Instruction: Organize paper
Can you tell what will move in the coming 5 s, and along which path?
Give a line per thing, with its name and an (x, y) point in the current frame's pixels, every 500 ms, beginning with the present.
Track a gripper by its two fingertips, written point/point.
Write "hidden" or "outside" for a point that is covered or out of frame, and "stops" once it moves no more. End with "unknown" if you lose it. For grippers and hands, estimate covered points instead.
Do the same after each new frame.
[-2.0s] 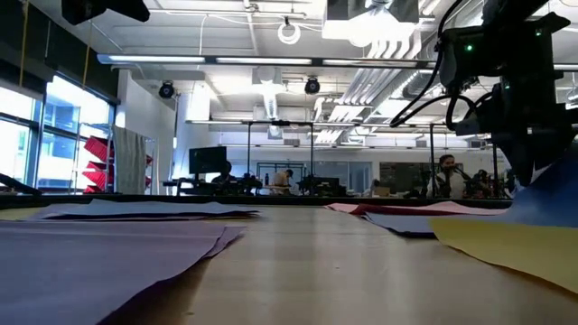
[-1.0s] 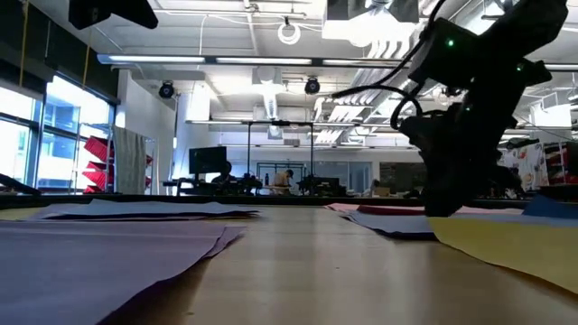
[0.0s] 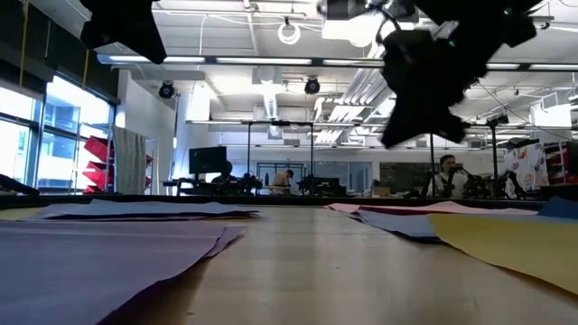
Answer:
blue paper sheet: (154, 209) (154, 209) (154, 209) (168, 209) (170, 209) (172, 209) (172, 208) (172, 209) (172, 210) (176, 210) (179, 210)
robot's left gripper: (164, 61)/(165, 59) (148, 41)/(149, 37) (140, 37)/(141, 33) (145, 39)/(146, 36) (151, 37)/(152, 34) (150, 36)/(151, 33) (151, 37)/(152, 34) (144, 43)/(145, 40) stops
robot's right gripper: (380, 145)/(384, 149) (264, 140)/(264, 143) (222, 213)/(221, 209) (240, 202)/(240, 202) (249, 160)/(248, 161) (202, 218)/(211, 217) (212, 219)/(212, 219) (237, 176)/(237, 176) (284, 223)/(263, 212) (294, 245)/(292, 244) (273, 154)/(273, 154)

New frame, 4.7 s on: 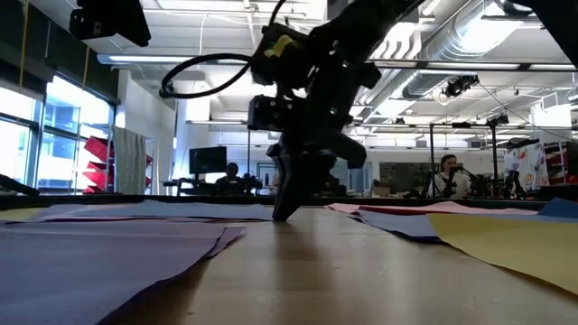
blue paper sheet: (177, 210) (181, 210) (189, 211) (207, 205) (238, 161) (286, 89) (346, 126) (401, 165) (460, 202) (490, 213) (501, 206)
robot's left gripper: (147, 44)/(148, 41) (148, 43)/(149, 41) (147, 43)/(148, 40) (148, 43)/(149, 41) (148, 49)/(149, 47) (134, 54)/(134, 54) (137, 51)/(137, 51) (151, 41)/(151, 41) (210, 49)/(210, 49) (223, 49)/(223, 49) (219, 49)/(219, 49)
robot's right gripper: (283, 228)/(283, 228) (266, 176)/(265, 177) (281, 220)/(265, 217) (297, 254)/(291, 249) (265, 119)/(265, 119) outside (422, 46)/(422, 46) (483, 112)/(483, 112) outside outside (557, 125)/(557, 125)

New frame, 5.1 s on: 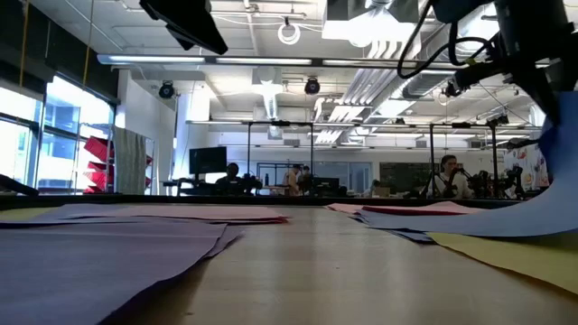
blue paper sheet: (504, 205) (488, 211) (474, 211) (486, 209) (498, 207) (510, 203) (509, 203) (536, 202) (546, 202) (534, 206) (525, 211)
robot's left gripper: (226, 49)/(226, 49) (321, 76)/(320, 72) (355, 153)/(342, 147) (332, 229)/(330, 232) (333, 217)/(333, 218) (334, 200)/(334, 201) (340, 191)/(340, 191) (341, 192)/(341, 192) (335, 198)/(335, 197) (325, 207)/(325, 206) (322, 209)/(322, 209)
robot's right gripper: (565, 122)/(565, 122) (537, 144)/(537, 144) (516, 146)/(516, 146) (533, 143)/(533, 143) outside outside outside outside outside outside outside

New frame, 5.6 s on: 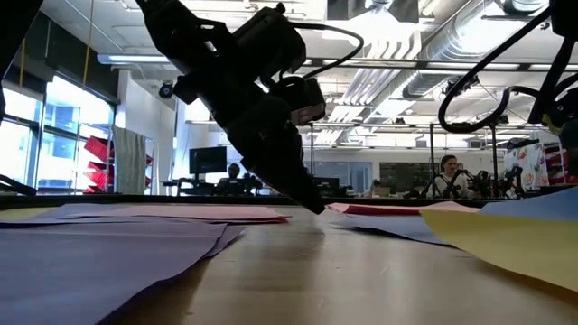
blue paper sheet: (515, 217) (506, 218) (483, 224) (488, 222) (499, 218) (503, 213) (506, 208) (504, 210) (503, 212) (501, 215) (497, 217)
yellow paper sheet: (522, 243) (520, 243) (523, 245) (524, 247) (524, 249) (524, 252) stops
robot's left gripper: (322, 209)/(323, 209) (337, 195)/(337, 194) (329, 138)/(329, 137) (328, 152)/(328, 151) (321, 158)/(321, 157) (299, 175)/(298, 174) (301, 199)/(299, 198) (327, 213)/(327, 213) (326, 206)/(326, 206) (313, 171)/(313, 171) (332, 181)/(332, 181)

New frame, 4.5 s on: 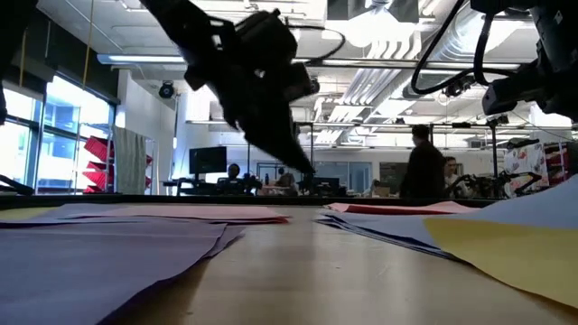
blue paper sheet: (501, 215) (497, 217) (482, 220) (471, 221) (470, 220) (473, 220) (478, 220) (483, 219) (486, 219) (490, 219) (492, 218)
blue paper sheet: (470, 232) (470, 232) (470, 232) (470, 228) (470, 227) (473, 227) (478, 226) (483, 226) stops
robot's left gripper: (313, 171)/(313, 171) (332, 181)/(332, 181) (338, 183)/(338, 183) (330, 218)/(330, 218) (329, 193)/(329, 193) (325, 139)/(325, 139) (324, 125)/(324, 125) (321, 126)/(321, 126) (314, 72)/(314, 72) (262, 4)/(262, 4) (250, 15)/(250, 15)
robot's right gripper: outside outside (555, 143)/outside (551, 239)/(553, 240) (561, 246)/(561, 246) outside (576, 231)/(576, 231) (576, 237)/(576, 237) (563, 186)/(563, 186) outside outside

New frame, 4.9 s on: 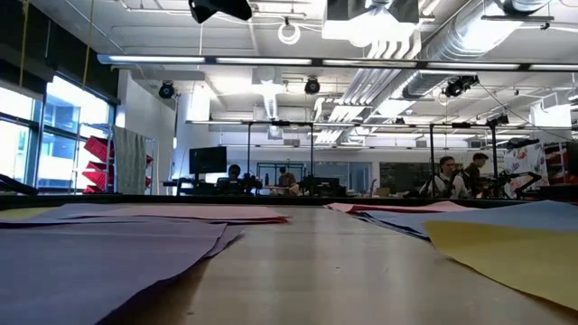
red paper sheet: (194, 213) (194, 213) (194, 213) (194, 213) (194, 213) (194, 213) (191, 212) (238, 161) (277, 119) (280, 117) (273, 116)
robot's left gripper: (250, 15)/(250, 15) (250, 15)/(250, 15) (238, 13)/(238, 13) (236, 92)/(233, 80) (123, 157)/(126, 152) (64, 156)/(64, 151) (53, 154)/(55, 148) (94, 103)/(98, 99) (195, 11)/(196, 8) (258, 48)/(255, 56) (262, 59)/(262, 59)
robot's right gripper: outside outside outside outside (334, 78)/(339, 93) (259, 167)/(257, 171) (278, 236)/(277, 234) (281, 136)/(281, 136) (306, 54)/(306, 54) (308, 46)/(308, 46) (305, 41)/(308, 47)

